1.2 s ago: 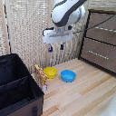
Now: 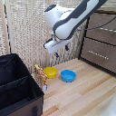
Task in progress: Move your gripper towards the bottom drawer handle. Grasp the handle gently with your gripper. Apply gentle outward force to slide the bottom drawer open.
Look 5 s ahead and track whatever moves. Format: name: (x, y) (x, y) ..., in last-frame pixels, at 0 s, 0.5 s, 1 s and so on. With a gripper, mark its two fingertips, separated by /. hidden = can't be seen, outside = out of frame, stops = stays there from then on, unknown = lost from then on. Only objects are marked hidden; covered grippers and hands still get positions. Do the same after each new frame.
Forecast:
gripper: (67, 50)/(58, 55) (69, 49)/(62, 56) (72, 48)/(66, 57) (75, 48)/(70, 57) (78, 50)/(74, 59) (83, 50)/(80, 59) (91, 49)/(88, 57) (97, 47)/(94, 56) (98, 50)/(95, 58) (98, 53)/(97, 57) (95, 55)/(95, 56)

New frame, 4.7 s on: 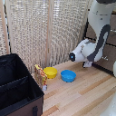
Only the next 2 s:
brown fabric drawer: (100, 55) (99, 57) (98, 58) (96, 59) (95, 60)
blue bowl: (68, 76) (68, 76) (67, 77) (66, 78) (65, 79)
gripper: (98, 53)/(97, 56) (92, 56)/(92, 58) (83, 59)/(82, 61) (79, 60)/(79, 62) (77, 51)/(75, 59)

